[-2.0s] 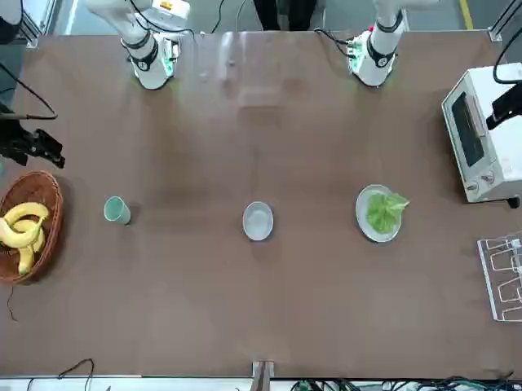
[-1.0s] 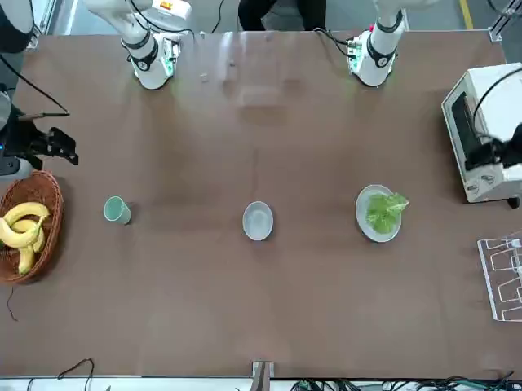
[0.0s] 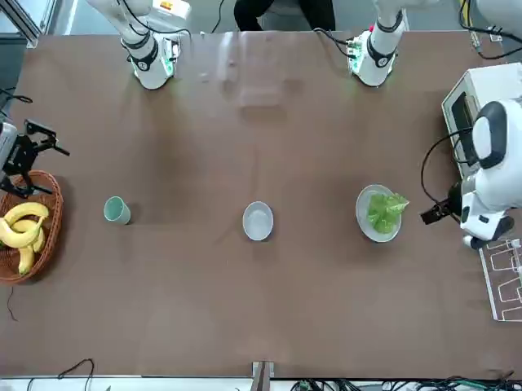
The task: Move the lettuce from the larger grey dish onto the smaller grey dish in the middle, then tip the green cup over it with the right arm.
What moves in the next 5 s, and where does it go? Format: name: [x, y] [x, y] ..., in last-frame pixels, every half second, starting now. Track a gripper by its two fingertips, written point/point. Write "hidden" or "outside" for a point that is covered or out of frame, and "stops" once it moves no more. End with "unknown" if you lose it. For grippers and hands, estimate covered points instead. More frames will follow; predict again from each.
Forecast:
green lettuce leaf: [386, 212] [386, 212] [386, 212] [385, 212] [385, 212] [370, 212] [346, 212] [284, 216] [264, 222] stops
left gripper: [69, 155]/[52, 193] [73, 163]/[63, 201] [81, 174]/[71, 209] [88, 185]/[79, 217] [95, 195]/[86, 225] [100, 197]/[93, 226] [105, 199]/[98, 228] [107, 200]/[99, 230] [109, 201]/[103, 230] [112, 202]/[106, 232] [116, 203]/[111, 233]
right gripper: [467, 220]/[467, 243] [432, 210]/[432, 231] [422, 209]/[422, 226] [412, 209]/[412, 220] [401, 208]/[401, 214] [389, 207]/[389, 214] [366, 207]/[366, 214] [301, 209]/[301, 216] [282, 211]/[282, 218] stops

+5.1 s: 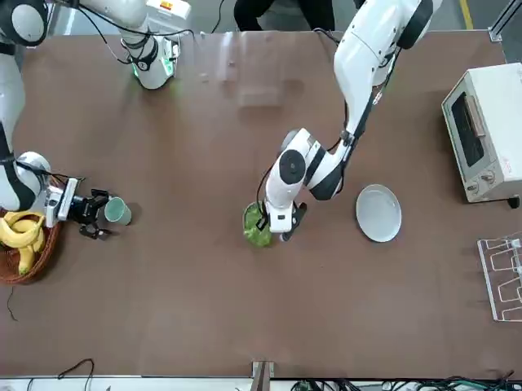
green cup: [117, 211] [117, 211] [118, 213] [125, 222] [135, 237] [152, 245] [179, 247] [209, 238] [231, 219] [236, 211] [241, 202]
left gripper: [117, 203]/[112, 233] [122, 204]/[119, 231] [125, 205]/[122, 227] [132, 214]/[129, 236] [141, 227]/[137, 250] [159, 234]/[152, 257] [186, 236]/[177, 259] [216, 227]/[204, 248] [237, 209]/[227, 230] [242, 201]/[231, 219] [247, 192]/[236, 208]
right gripper: [278, 212]/[278, 219] [282, 209]/[282, 228] [340, 209]/[340, 230] [428, 187]/[428, 208] [489, 151]/[489, 172] [494, 133]/[494, 154] [494, 138]/[494, 160] [494, 127]/[488, 147] [497, 129]/[491, 147] [493, 127]/[487, 146] [489, 125]/[483, 144]

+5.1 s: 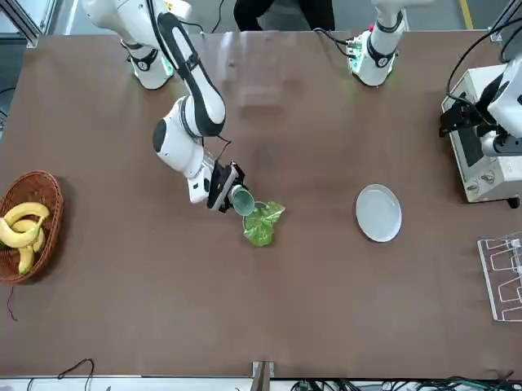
green cup: [242, 200] [242, 202] [242, 207] [244, 205] [248, 201] [250, 199] [252, 197] [253, 195] [254, 195] [254, 194] [254, 191]
left gripper: [248, 191]/[237, 206] [248, 192]/[237, 207] [249, 197]/[237, 211] [251, 195]/[239, 209] [255, 190]/[242, 204] [257, 187]/[245, 200] [259, 185]/[247, 197] [260, 184]/[248, 195] [260, 184]/[249, 195] [261, 182]/[250, 193] [262, 180]/[253, 190]
right gripper: [488, 125]/[482, 144] [490, 119]/[483, 138] [489, 119]/[482, 138] [483, 119]/[477, 137] [479, 118]/[473, 137] [480, 119]/[474, 138] [479, 119]/[473, 138] [478, 119]/[472, 138] [479, 119]/[474, 138] [483, 119]/[477, 138] [488, 119]/[482, 138]

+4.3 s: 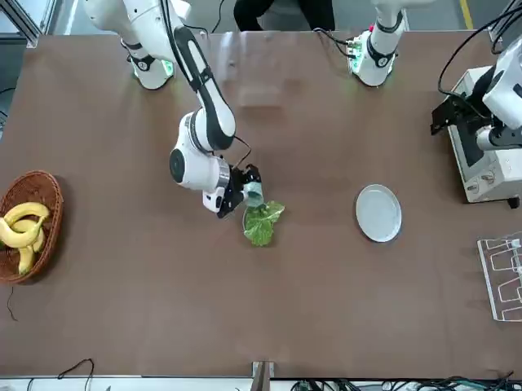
green cup: [254, 195] [254, 192] [254, 189] [254, 187] [253, 188] [253, 189] [212, 196] [171, 202] [134, 193] [120, 188] [118, 188]
left gripper: [261, 183]/[249, 195] [262, 181]/[252, 191] [262, 178]/[255, 188] [263, 176]/[258, 185] [263, 178]/[258, 186] [263, 179]/[259, 187] [218, 185]/[214, 201] [173, 190]/[170, 214] [138, 183]/[135, 208] [125, 178]/[121, 202] [123, 178]/[119, 201]
right gripper: [481, 119]/[475, 138] [486, 119]/[480, 138] [491, 119]/[484, 138] [495, 119]/[488, 139] [496, 120]/[490, 140] stops

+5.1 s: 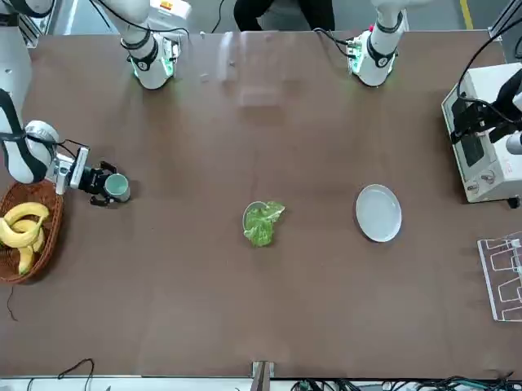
green cup: [117, 187] [115, 189] [112, 191] stops
left gripper: [123, 178]/[119, 201] [115, 181]/[109, 206] [107, 183]/[99, 210] [99, 186]/[89, 214] [96, 195]/[83, 225] [95, 209]/[78, 237] [89, 217]/[71, 241] [82, 219]/[66, 241] [79, 215]/[64, 238] [71, 183]/[56, 206] [49, 127]/[34, 152]

